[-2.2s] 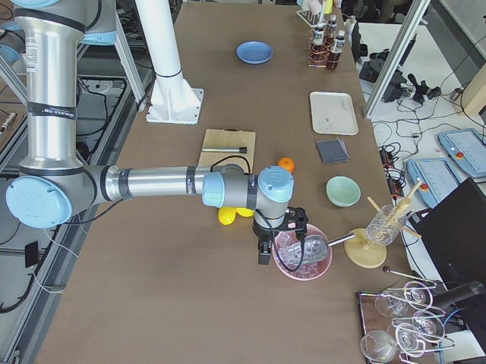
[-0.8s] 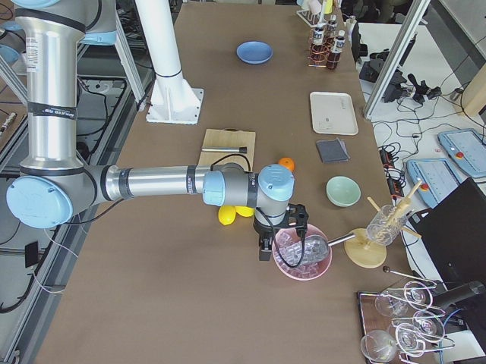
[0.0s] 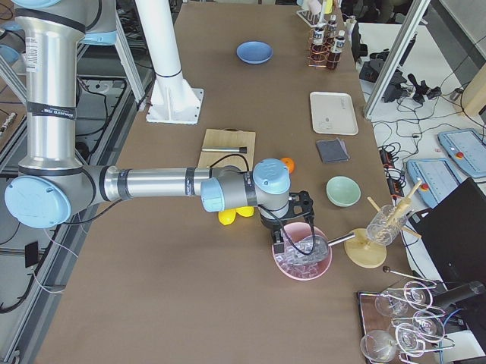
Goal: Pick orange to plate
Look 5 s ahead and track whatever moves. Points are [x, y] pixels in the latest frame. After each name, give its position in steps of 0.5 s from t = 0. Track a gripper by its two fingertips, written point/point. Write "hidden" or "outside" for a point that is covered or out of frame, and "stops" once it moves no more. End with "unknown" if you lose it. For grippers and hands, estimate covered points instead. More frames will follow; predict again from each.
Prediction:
blue plate: [254, 52] [254, 52] [254, 52] [254, 52] [256, 53] [261, 56] [272, 74] [283, 92] [281, 98] [279, 104] [277, 109]
robot's left gripper: outside [283, 12]/[279, 17] [267, 34]/[265, 37] [260, 45]/[258, 48] [259, 47]/[258, 49] [263, 49]/[263, 49] [283, 59]/[282, 59] [283, 81]/[283, 81] [278, 92]/[278, 93] [285, 74]/[286, 78] [290, 34]/[287, 40]
robot's right gripper: [273, 222]/[278, 248] [282, 204]/[286, 227] [279, 204]/[283, 227] [279, 205]/[283, 228] [279, 205]/[283, 228] [279, 205]/[283, 229] [279, 205]/[283, 229] [280, 206]/[283, 229] [280, 205]/[284, 229] [290, 192]/[294, 214] [296, 169]/[299, 189]

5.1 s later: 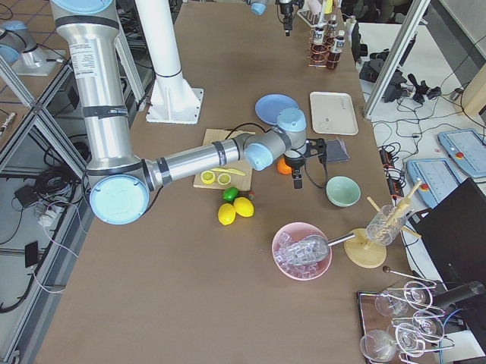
orange: [286, 165] [286, 165] [286, 165] [286, 164] [286, 163] [287, 152] [290, 114] [284, 107] [280, 104] [278, 107] [278, 108]
robot's left gripper: [289, 30]/[286, 36] outside/[278, 3] outside outside outside outside outside outside stops
robot's right gripper: [296, 167]/[298, 186] [294, 147]/[296, 163] [286, 151]/[289, 166] [287, 156]/[290, 171] [284, 158]/[287, 173] [286, 150]/[287, 162] [290, 109]/[289, 120] [285, 99]/[283, 108] [279, 101]/[276, 109] [276, 103]/[274, 112] [287, 98]/[284, 110]

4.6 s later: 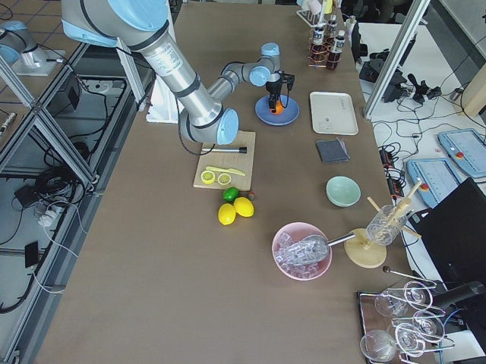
robot's right gripper: [277, 103]/[274, 112] [293, 98]/[291, 110] [307, 129]/[309, 145] [297, 186]/[305, 206] [275, 231]/[283, 255] [266, 251]/[270, 277] [266, 244]/[268, 270] stops

